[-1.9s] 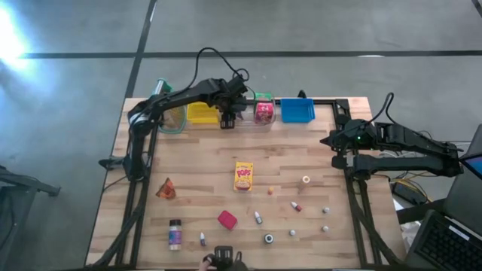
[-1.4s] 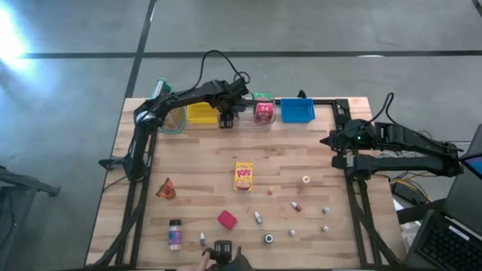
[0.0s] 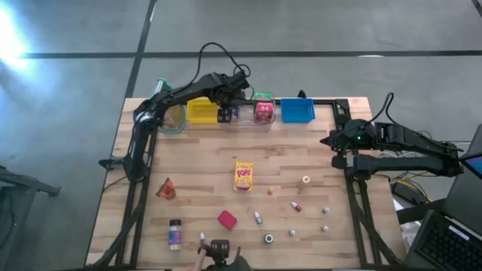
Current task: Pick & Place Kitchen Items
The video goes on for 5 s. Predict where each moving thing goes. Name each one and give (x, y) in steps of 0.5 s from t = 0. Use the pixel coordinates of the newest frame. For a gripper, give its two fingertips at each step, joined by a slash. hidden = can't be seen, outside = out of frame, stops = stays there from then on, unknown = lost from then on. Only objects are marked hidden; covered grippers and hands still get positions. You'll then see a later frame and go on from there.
robot's left gripper: (226, 98)/(226, 109) (228, 93)/(229, 106) (239, 119)/(241, 132) (243, 131)/(251, 143) (241, 145)/(260, 149) (239, 153)/(258, 158) (235, 161)/(254, 164) (230, 160)/(249, 161) (233, 164)/(252, 166) (233, 165)/(252, 168) (240, 167)/(258, 167)

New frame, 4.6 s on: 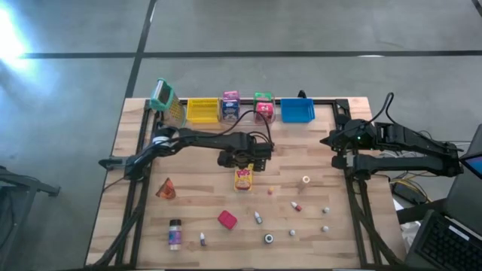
yellow Pops cereal box: (243, 176) (245, 178) (245, 178) (244, 178) (246, 167) (248, 148) (248, 129) (246, 117) (249, 108) stops
robot's left gripper: (233, 165)/(252, 168) (240, 167)/(258, 168) (239, 164)/(256, 169) (241, 164)/(256, 169) (242, 155)/(255, 162) (244, 134)/(258, 142) (238, 115)/(256, 118) (233, 107)/(250, 106) (240, 96)/(256, 97) (239, 97)/(255, 99) (239, 98)/(254, 101)

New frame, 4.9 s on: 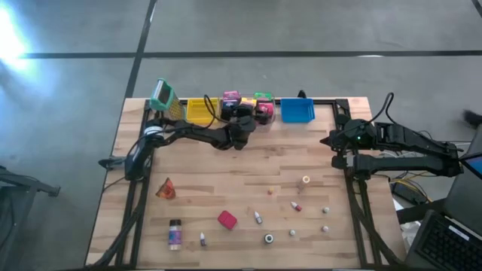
robot's left gripper: (239, 98)/(255, 100) (238, 100)/(253, 102) (241, 102)/(256, 105) (242, 104)/(256, 107) (242, 104)/(256, 107) (243, 104)/(257, 108) (242, 104)/(259, 108) (243, 103)/(261, 108) (245, 100)/(263, 106) (246, 94)/(265, 102) (251, 109)/(264, 119)

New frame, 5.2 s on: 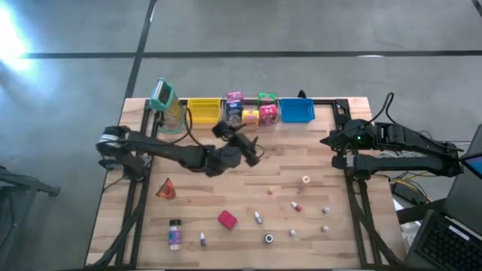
robot's left gripper: (244, 122)/(256, 134) (233, 140)/(244, 150) (242, 150)/(252, 161) (243, 149)/(253, 161) (242, 153)/(251, 164) (242, 163)/(249, 178) (230, 177)/(235, 192) (209, 186)/(212, 202) (177, 176)/(187, 189) (158, 176)/(169, 188) (156, 181)/(167, 192)

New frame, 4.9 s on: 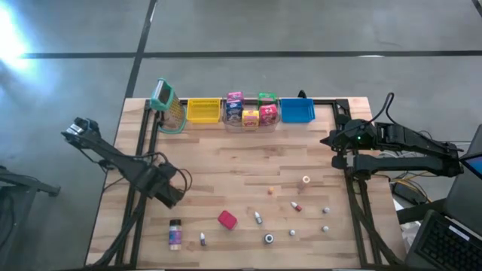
orange triangular snack packet: hidden hidden hidden hidden (189, 157) (199, 121) (197, 107) stops
robot's left gripper: (155, 181)/(166, 192) (157, 181)/(167, 191) (163, 185)/(167, 189) (165, 187)/(165, 187) (184, 155)/(184, 155) (192, 118)/(192, 118) (192, 103)/(192, 103) (196, 99)/(196, 99) (193, 102)/(193, 102) (194, 105)/(194, 105) (192, 101)/(195, 106)

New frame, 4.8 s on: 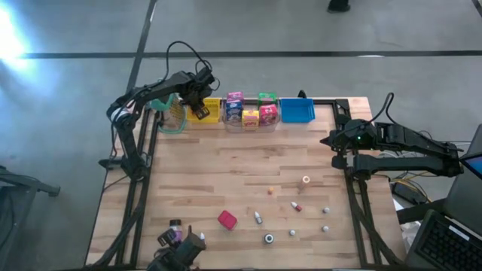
robot's left gripper: (193, 102)/(196, 106) (190, 94)/(194, 100) (187, 93)/(191, 99) (190, 110)/(194, 116) (184, 130)/(191, 135) (178, 164)/(185, 168) (190, 190)/(195, 196) (208, 195)/(207, 204) (214, 183)/(210, 196) (225, 187)/(217, 201) (224, 191)/(216, 204)

